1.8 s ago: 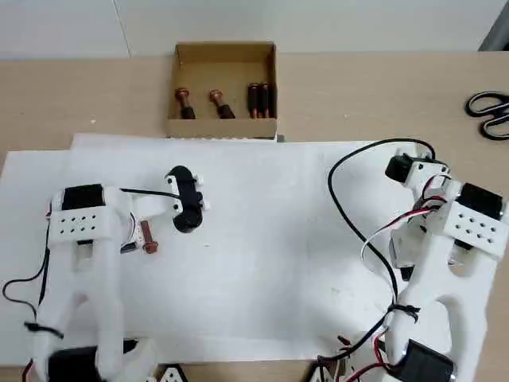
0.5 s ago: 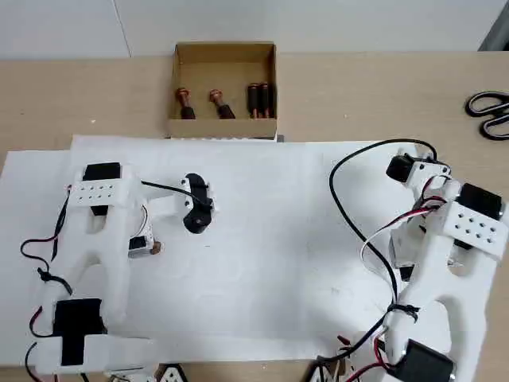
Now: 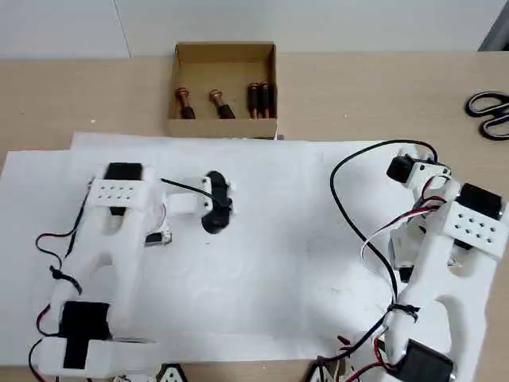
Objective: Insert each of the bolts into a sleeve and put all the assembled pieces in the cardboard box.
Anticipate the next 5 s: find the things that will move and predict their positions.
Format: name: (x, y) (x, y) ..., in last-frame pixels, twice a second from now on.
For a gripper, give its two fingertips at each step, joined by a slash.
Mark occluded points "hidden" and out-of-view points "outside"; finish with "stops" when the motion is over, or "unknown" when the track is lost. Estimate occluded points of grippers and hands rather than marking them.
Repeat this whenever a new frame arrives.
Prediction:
copper bolt: hidden (155, 216) (155, 216) (155, 216) (155, 216) (157, 214) (170, 208) (170, 208) (170, 208) (173, 210) (175, 215)
left gripper: (154, 232)/(154, 224) (141, 208)/(139, 201) (134, 204)/(132, 196) (138, 211)/(137, 203) (144, 218)/(142, 210) (149, 225)/(147, 217) (161, 222)/(161, 214) (150, 208)/(149, 198) (161, 215)/(161, 198) (173, 216)/(173, 202) (174, 219)/(174, 209)

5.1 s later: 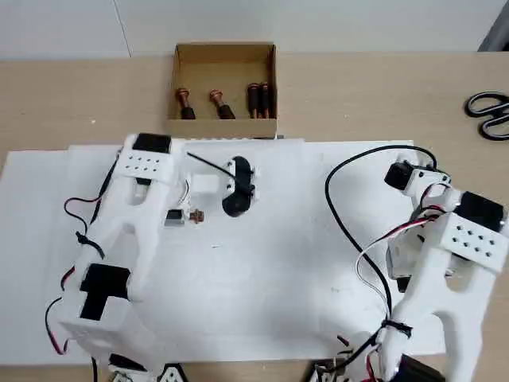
copper bolt: (176, 216) (174, 205) hidden (188, 219) (192, 219) hidden hidden hidden hidden (157, 209) (158, 219)
left gripper: (174, 220)/(174, 211) (177, 205)/(174, 196) (187, 204)/(177, 192) (196, 215)/(181, 197) (204, 223)/(190, 205) (205, 222)/(194, 207) (202, 215)/(195, 205) (194, 209)/(186, 202) (183, 204)/(171, 200) (171, 200)/(156, 198) (165, 207)/(149, 206)
right gripper: (406, 237)/(394, 231) (406, 237)/(394, 231) (406, 237)/(394, 231) (406, 237)/(394, 231) (406, 238)/(394, 231) (406, 241)/(394, 235) (406, 246)/(393, 240) (392, 245)/(379, 243) (369, 240)/(356, 244) (346, 236)/(334, 245) (332, 232)/(318, 242)

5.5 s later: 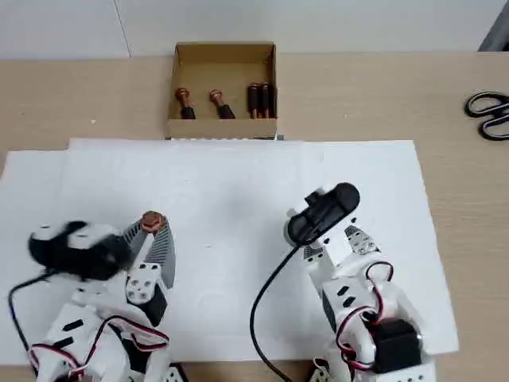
copper bolt: (158, 235) (170, 224) (203, 227) (218, 233) (224, 236) (224, 236) (224, 236) (226, 239) (231, 249) (236, 253) (239, 256)
left gripper: (162, 220)/(146, 220) (166, 202)/(149, 208) (201, 205)/(182, 210) (217, 210)/(198, 214) (224, 214)/(205, 216) (224, 214)/(205, 216) (224, 213)/(204, 216) (227, 216)/(208, 218) (233, 228)/(214, 229) (237, 235)/(218, 233) (241, 240)/(222, 237)
right gripper: (322, 228)/(308, 237) (290, 244)/(276, 256) (256, 251)/(242, 264) (249, 253)/(235, 266) (247, 254)/(233, 267) (247, 254)/(233, 267) (247, 255)/(234, 267) (247, 255)/(233, 267) (247, 254)/(233, 267) stops

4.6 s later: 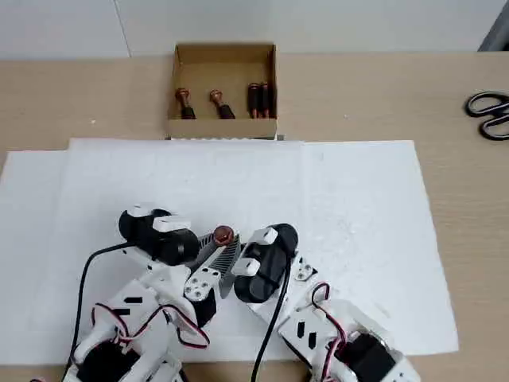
copper bolt: (236, 253) (239, 256) (243, 255) (247, 254) (250, 256) (252, 259) (276, 246) (300, 233) (320, 223) hidden hidden
black sleeve: hidden hidden hidden hidden hidden (250, 259) (275, 248) (300, 236) (319, 217) (318, 170) (297, 134)
left gripper: (238, 236)/(218, 234) (242, 241)/(223, 238) (245, 241)/(219, 234) (244, 239)/(215, 230) (229, 230)/(211, 224) (214, 221)/(207, 219) (195, 219)/(187, 217) (175, 217)/(168, 215) (160, 215)/(153, 214) (163, 216)/(156, 215) (171, 216)/(164, 215)
right gripper: (250, 251)/(236, 264) (249, 251)/(235, 264) (252, 250)/(238, 262) (255, 249)/(240, 261) (256, 250)/(241, 262) (258, 252)/(242, 263) (283, 241)/(266, 249) (308, 229)/(290, 236) (328, 210)/(309, 215) (326, 164)/(307, 169) (306, 128)/(289, 134)

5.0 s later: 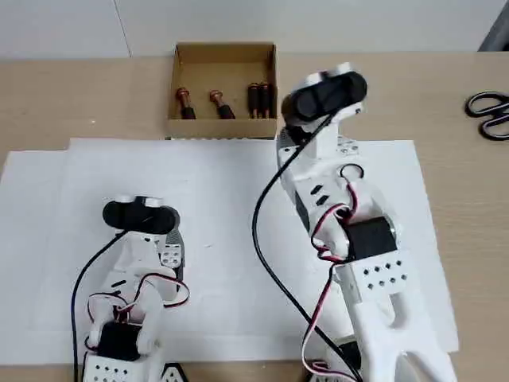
black sleeve: (297, 134) (291, 95) (272, 78) (254, 61) (237, 60) (224, 83) (213, 101) stops
copper bolt with black sleeve: (224, 110) (224, 110) (224, 110) (224, 110) (222, 111) (218, 113) (214, 115) stops
right gripper: (306, 128)/(289, 134) (300, 91)/(282, 96) (281, 75)/(265, 80) (261, 58)/(247, 63) (255, 50)/(239, 55) (268, 55)/(246, 59) (282, 57)/(255, 60) (309, 48)/(279, 51) (357, 29)/(320, 34) (394, 50)/(354, 56) (394, 146)/(365, 151)

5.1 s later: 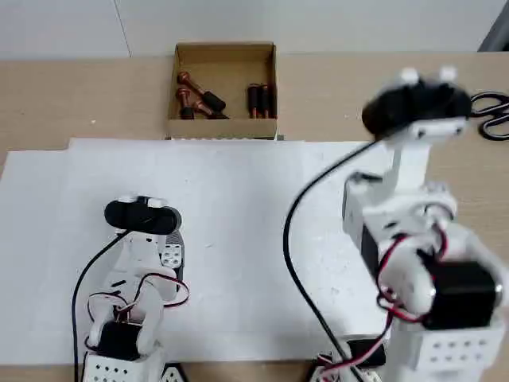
right gripper: (394, 166)/(367, 170) (372, 215)/(352, 218) (355, 228)/(343, 230) (347, 231)/(339, 233) stops

